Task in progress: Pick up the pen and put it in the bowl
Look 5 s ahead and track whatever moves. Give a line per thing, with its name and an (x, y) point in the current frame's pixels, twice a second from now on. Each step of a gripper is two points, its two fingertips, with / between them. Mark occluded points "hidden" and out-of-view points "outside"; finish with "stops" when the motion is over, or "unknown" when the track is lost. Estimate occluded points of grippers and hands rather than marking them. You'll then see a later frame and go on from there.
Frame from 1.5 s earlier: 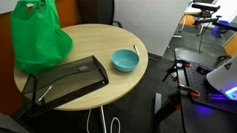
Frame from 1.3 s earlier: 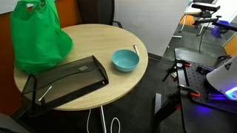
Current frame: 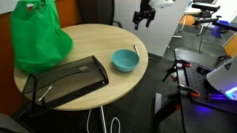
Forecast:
white marker pen: (137, 50) (137, 50) (137, 50) (137, 50) (137, 51) (134, 50) (131, 50) stops
gripper: (146, 27)/(136, 29) (144, 29)/(134, 31) (146, 37)/(135, 38) (141, 44)/(130, 45) (136, 47)/(128, 47) (133, 47)/(131, 47) (130, 41)/(129, 41) (128, 37)/(126, 38) (132, 43)/(124, 44) (131, 47)/(127, 48) (131, 49)/(128, 49)

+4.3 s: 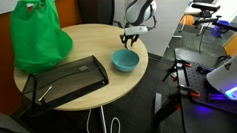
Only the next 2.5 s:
white marker pen: (129, 50) (130, 50) (130, 48) (127, 41) (129, 49) (130, 57)
gripper: (131, 46)/(126, 47) (131, 49)/(127, 49) (130, 47)/(128, 47) (127, 40)/(126, 40) (125, 44)/(124, 44) (129, 55)/(127, 56)

